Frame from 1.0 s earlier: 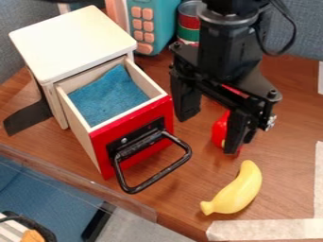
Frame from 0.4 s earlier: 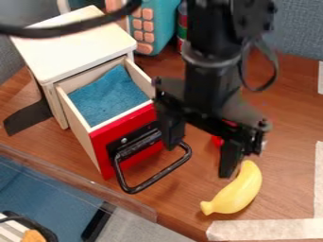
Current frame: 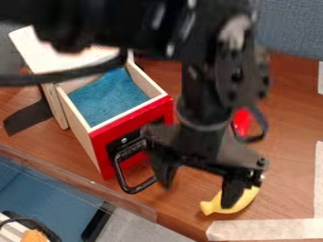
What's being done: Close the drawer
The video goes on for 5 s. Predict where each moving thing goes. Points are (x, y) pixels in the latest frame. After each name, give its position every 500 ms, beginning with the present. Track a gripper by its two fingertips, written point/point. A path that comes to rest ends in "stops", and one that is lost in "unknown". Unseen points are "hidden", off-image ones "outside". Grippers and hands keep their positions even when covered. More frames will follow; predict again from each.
red-fronted wooden drawer: (118, 117) (118, 117) (118, 117) (118, 117) (118, 117) (113, 108) (108, 101) (94, 88) (93, 86) (90, 83) (87, 78)
black robot gripper: (167, 186)/(228, 207) (158, 216)/(217, 223) (143, 216)/(199, 209) (139, 222)/(191, 205) (139, 219)/(186, 199) (131, 196)/(174, 176) (119, 185)/(161, 170) (99, 150)/(139, 135) (81, 132)/(121, 115) (72, 120)/(111, 105) (65, 107)/(102, 94)

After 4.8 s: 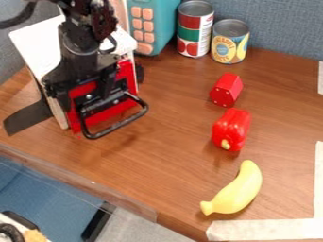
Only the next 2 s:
black robot gripper: (67, 110)/(104, 98) (66, 107)/(104, 93) (80, 120)/(121, 105) (115, 125)/(163, 118) (154, 138)/(203, 147)

